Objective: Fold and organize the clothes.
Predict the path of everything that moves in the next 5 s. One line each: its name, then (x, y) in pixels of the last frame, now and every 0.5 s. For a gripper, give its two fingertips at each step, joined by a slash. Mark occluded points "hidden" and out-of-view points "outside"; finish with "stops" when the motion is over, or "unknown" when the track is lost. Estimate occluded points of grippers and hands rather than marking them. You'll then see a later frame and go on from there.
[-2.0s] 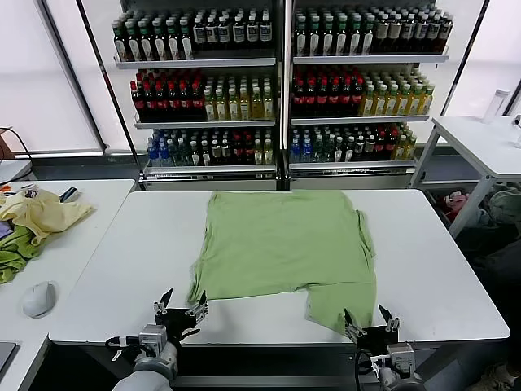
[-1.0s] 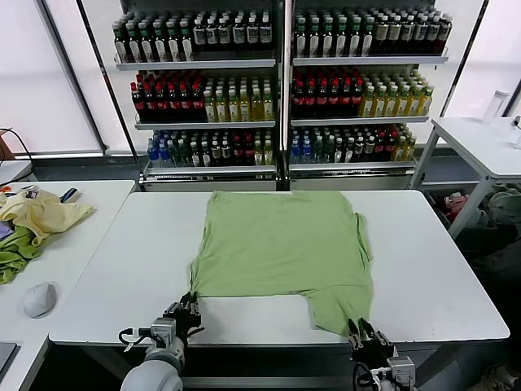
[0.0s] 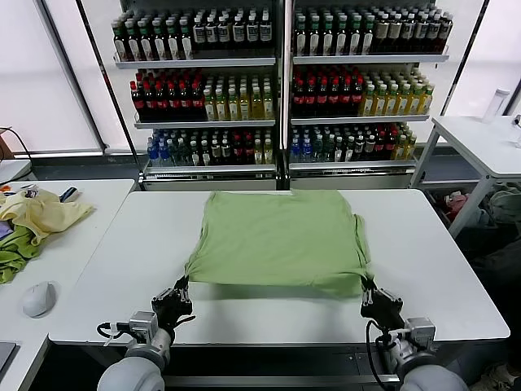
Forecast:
light green shirt: (279, 242) (279, 233) stops
robot's left gripper: (185, 280)/(187, 280) (192, 265)/(194, 265) (195, 250)/(197, 250) (193, 248)/(196, 248) (177, 252)/(196, 255) (176, 255)/(205, 259) (181, 252)/(199, 255) (185, 260)/(187, 261) (182, 253)/(184, 253) (185, 252)/(204, 253) (185, 256)/(208, 257)
robot's right gripper: (365, 268)/(362, 268) (356, 239)/(353, 239) (353, 226)/(351, 226) (350, 230)/(343, 231) (367, 236)/(343, 239) (375, 251)/(346, 253) (362, 254)/(348, 254) (357, 254)/(355, 254) stops

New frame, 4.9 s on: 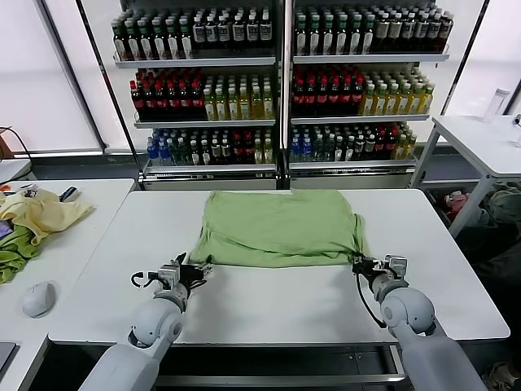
light green shirt: (279, 229) (279, 237) (279, 246) (278, 254) (277, 267) (275, 276) stops
robot's left gripper: (184, 256)/(210, 258) (191, 257)/(201, 258) (197, 267)/(199, 267) (192, 295)/(194, 295) (178, 318)/(181, 318) (168, 322)/(177, 323) (151, 311)/(180, 313) (147, 282)/(180, 283) (159, 253)/(188, 252) (171, 234)/(198, 233) (179, 234)/(204, 234)
robot's right gripper: (356, 253)/(354, 253) (357, 254)/(355, 254) (364, 262)/(362, 262) (372, 281)/(369, 281) (377, 306)/(375, 306) (373, 300)/(367, 301) (374, 277)/(350, 280) (360, 241)/(330, 244) (346, 211)/(319, 214) (339, 203)/(314, 206) (335, 209)/(313, 211)

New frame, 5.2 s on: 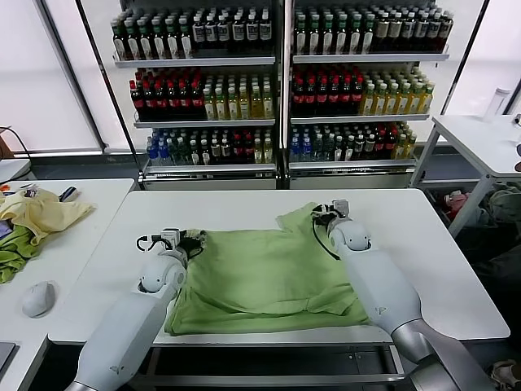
light green shirt: (274, 275) (273, 274) (272, 272) (270, 272) (270, 280) (270, 288) (272, 293) (272, 294) (267, 292) (261, 290) (232, 284)
robot's left gripper: (183, 235)/(204, 235) (195, 237)/(200, 237) (192, 230)/(194, 230) (186, 228)/(187, 228) (190, 241)/(192, 241) (190, 258)/(191, 258) (189, 267)/(198, 268) (171, 278)/(198, 278) (166, 292)/(195, 290) (177, 288)/(188, 287) (147, 272)/(150, 271)
robot's right gripper: (332, 212)/(315, 214) (322, 214)/(320, 214) (325, 202)/(323, 202) (332, 203)/(330, 203) (347, 220)/(344, 220) (358, 251)/(356, 251) (362, 263)/(350, 263) (371, 267)/(342, 267) (374, 267)/(344, 266) (379, 261)/(349, 260) (381, 258)/(351, 257)

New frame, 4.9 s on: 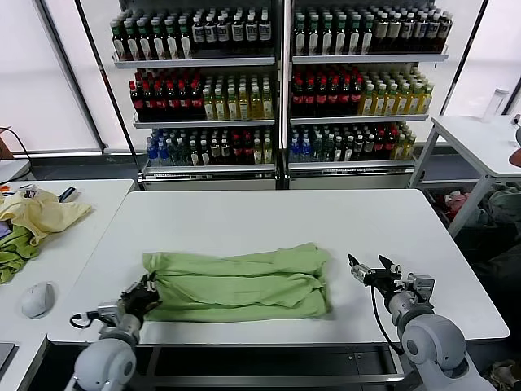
light green shirt: (239, 286) (205, 277) (228, 276) (233, 277) (236, 280) (237, 280) (237, 280) (238, 280) (235, 279) (204, 274) (173, 268)
robot's left gripper: (159, 276)/(161, 276) (119, 246)/(122, 246) (180, 233)/(182, 232) (240, 241)/(242, 240) (256, 253)/(273, 251) (215, 258)/(241, 256) (180, 276)/(209, 275) (189, 276)/(211, 273) (205, 273)/(211, 271) (202, 267)/(203, 266) (152, 248)/(153, 247)
robot's right gripper: (381, 259)/(351, 258) (378, 254)/(349, 253) (379, 250)/(349, 250) (381, 247)/(352, 247) (376, 248)/(347, 248) (374, 248)/(345, 249) (377, 249)/(347, 249) (383, 249)/(352, 249) (383, 247)/(353, 248) (385, 247)/(355, 247) (388, 242)/(357, 242)

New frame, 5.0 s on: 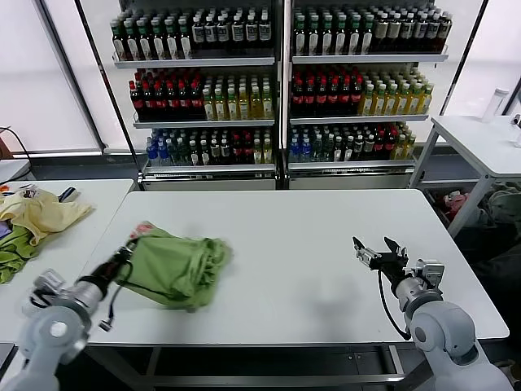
light green shirt: (173, 268) (195, 265) (216, 262) (236, 259) (247, 261) (258, 262) (262, 262) (269, 259) (278, 248) (282, 248) (283, 248)
robot's left gripper: (152, 248)/(153, 247) (115, 217)/(117, 216) (215, 241)/(217, 241) (270, 244)/(282, 247) (259, 246)/(288, 253) (216, 249)/(247, 251) (197, 253)/(228, 254) (192, 253)/(223, 254) (193, 253)/(224, 254) (189, 252)/(222, 253) (187, 256)/(221, 258)
robot's right gripper: (388, 242)/(357, 242) (386, 239)/(355, 239) (387, 237)/(356, 236) (380, 235)/(349, 234) (346, 232)/(317, 233) (318, 240)/(290, 242) (306, 249)/(292, 249) (303, 247)/(301, 247) (311, 223)/(309, 224) (336, 208)/(321, 212) (369, 232)/(337, 237)

